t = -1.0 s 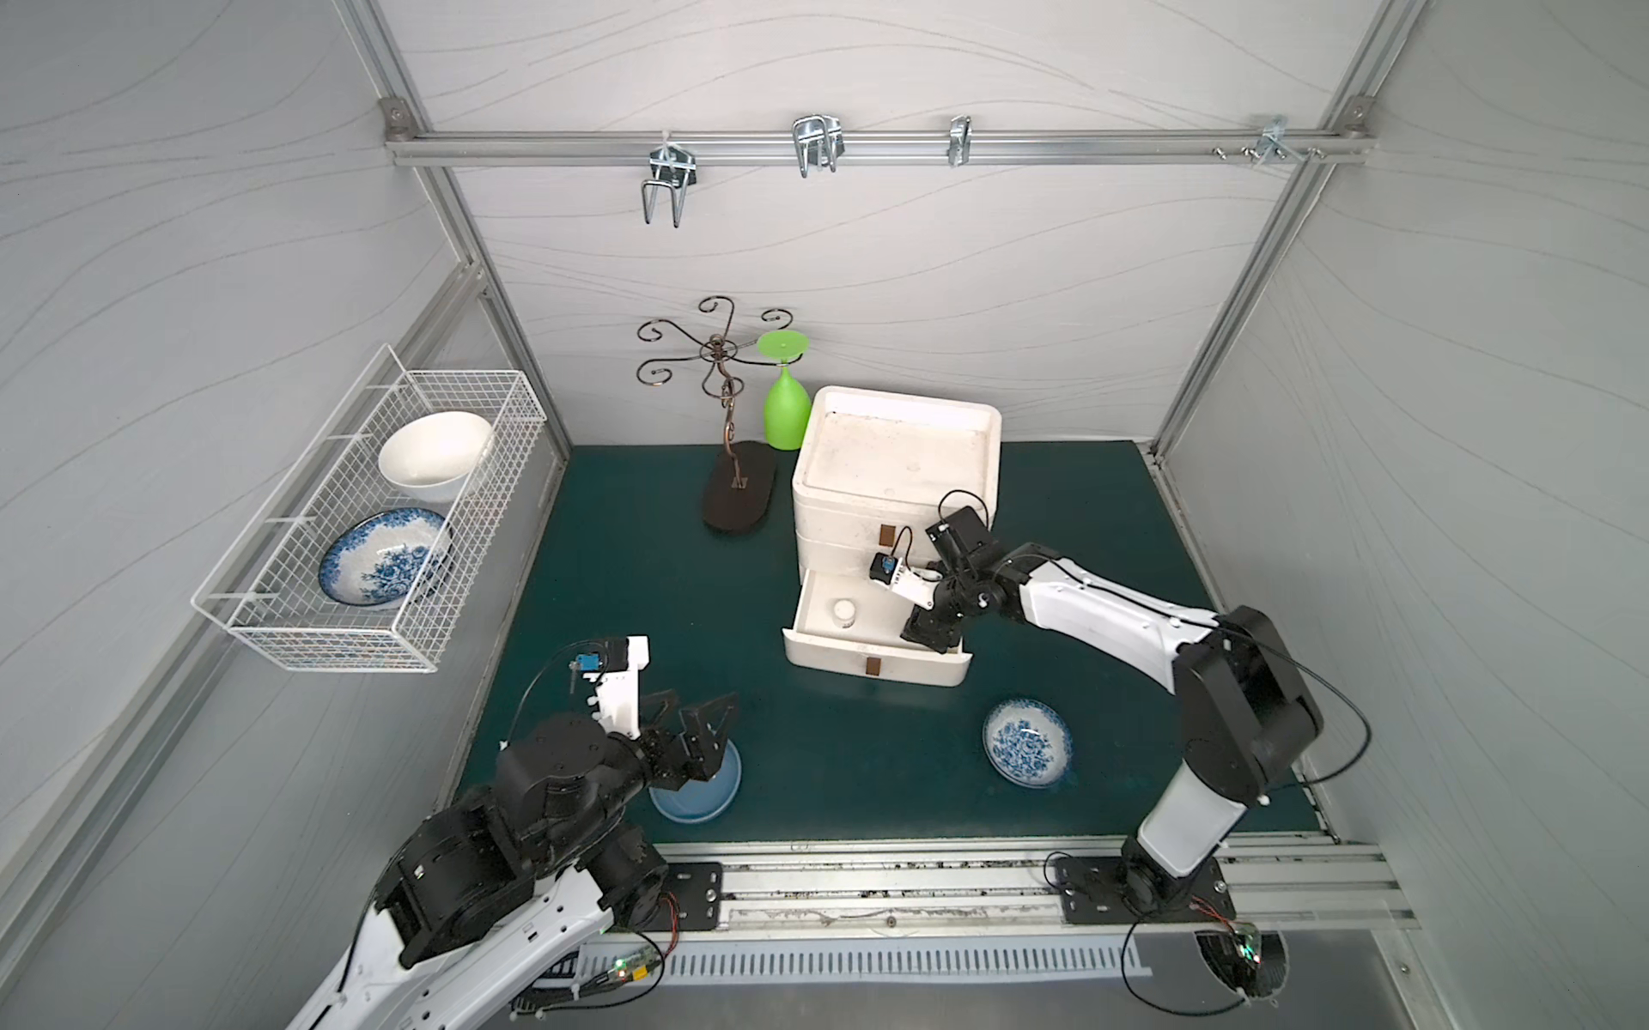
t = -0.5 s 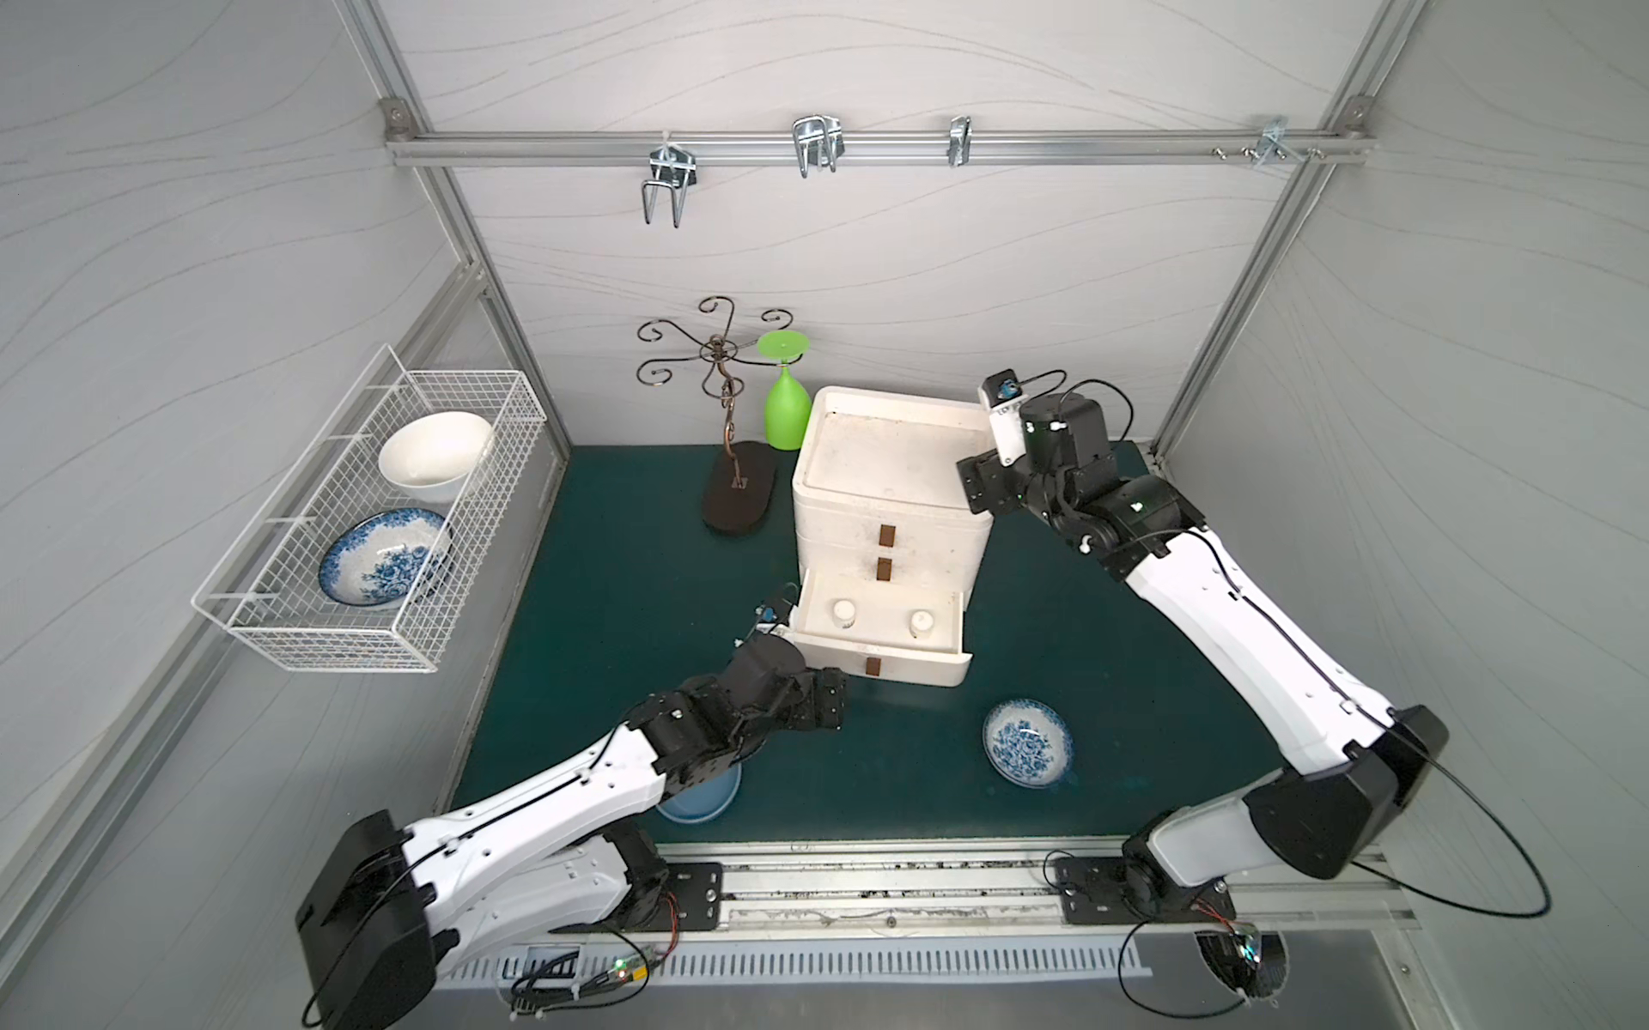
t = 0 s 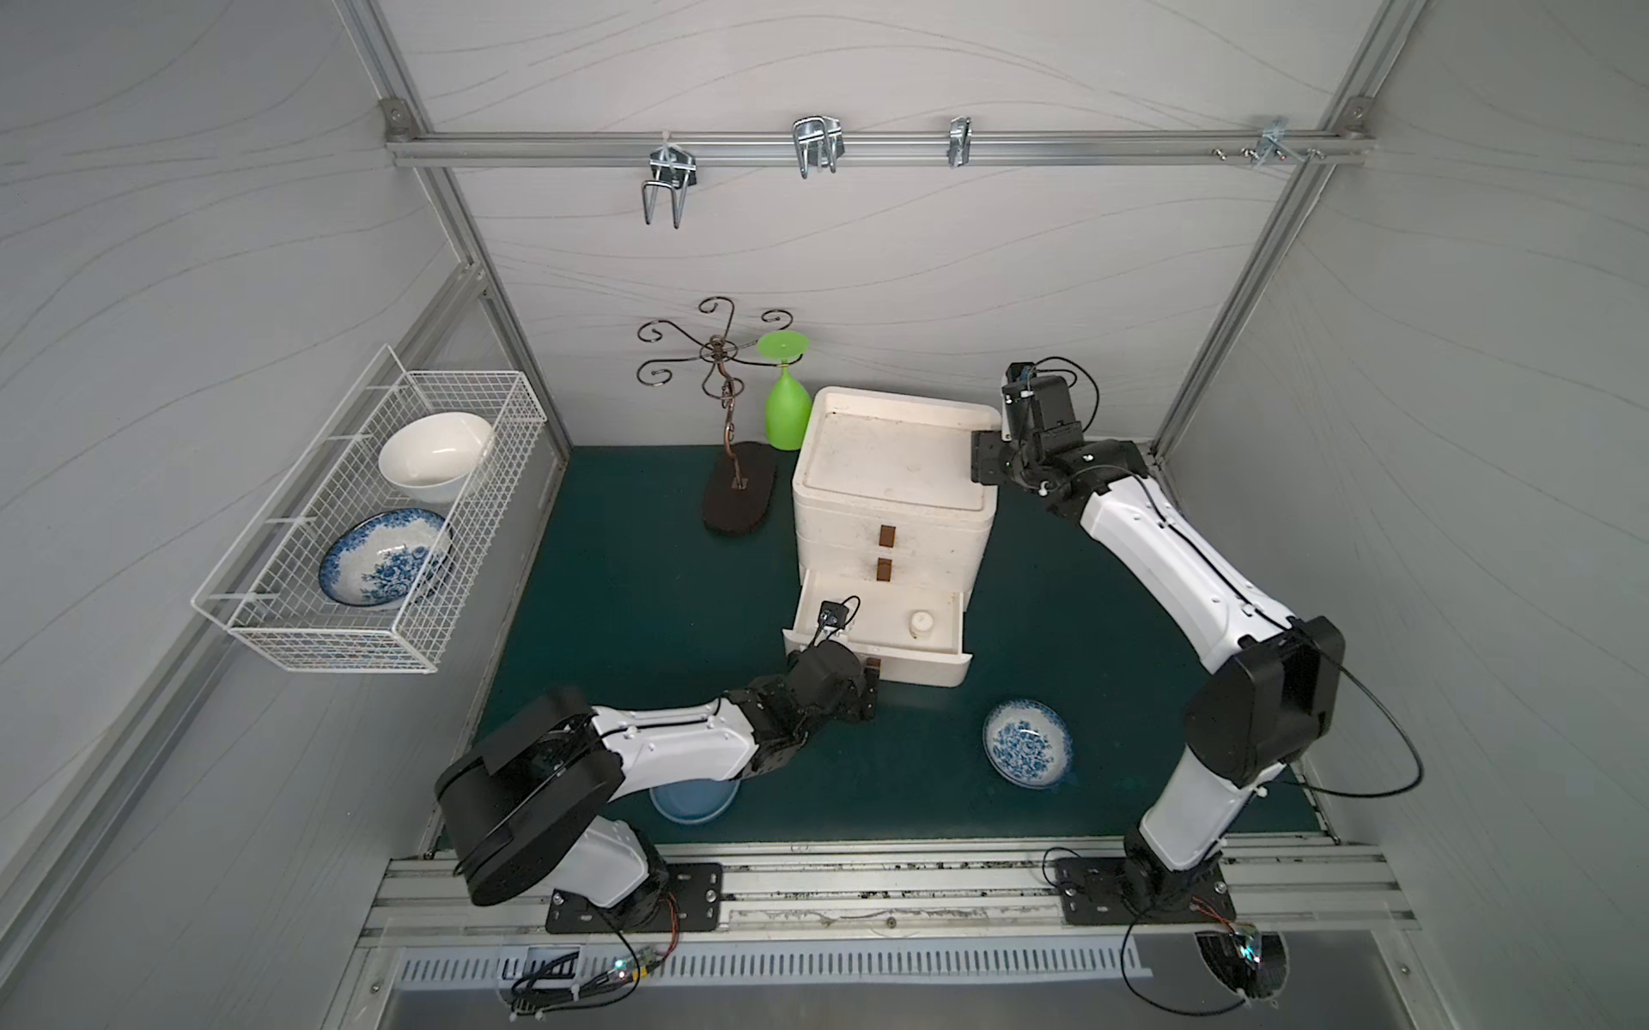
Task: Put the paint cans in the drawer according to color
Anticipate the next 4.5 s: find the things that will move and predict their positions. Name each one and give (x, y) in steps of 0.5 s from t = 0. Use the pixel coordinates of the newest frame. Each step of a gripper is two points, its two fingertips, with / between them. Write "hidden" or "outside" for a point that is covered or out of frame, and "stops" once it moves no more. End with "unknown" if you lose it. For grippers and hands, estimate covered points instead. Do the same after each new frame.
white drawer with brown handle: (879, 631) (884, 616) (889, 601) stops
robot's left gripper: (828, 659)/(878, 671) (850, 650)/(896, 666) (893, 590)/(942, 609) (875, 588)/(926, 605) (773, 582)/(842, 599) (692, 658)/(760, 667) (686, 647)/(757, 656) (610, 619)/(682, 607) (618, 620)/(681, 606) (634, 586)/(695, 577)
robot's right gripper: (980, 447)/(1026, 446) (984, 442)/(994, 443) (981, 443)/(992, 443) (960, 461)/(1003, 458) (1033, 500)/(1109, 500) (1025, 648)/(1088, 635) (1046, 610)/(1105, 610) (1031, 582)/(1087, 578) stops

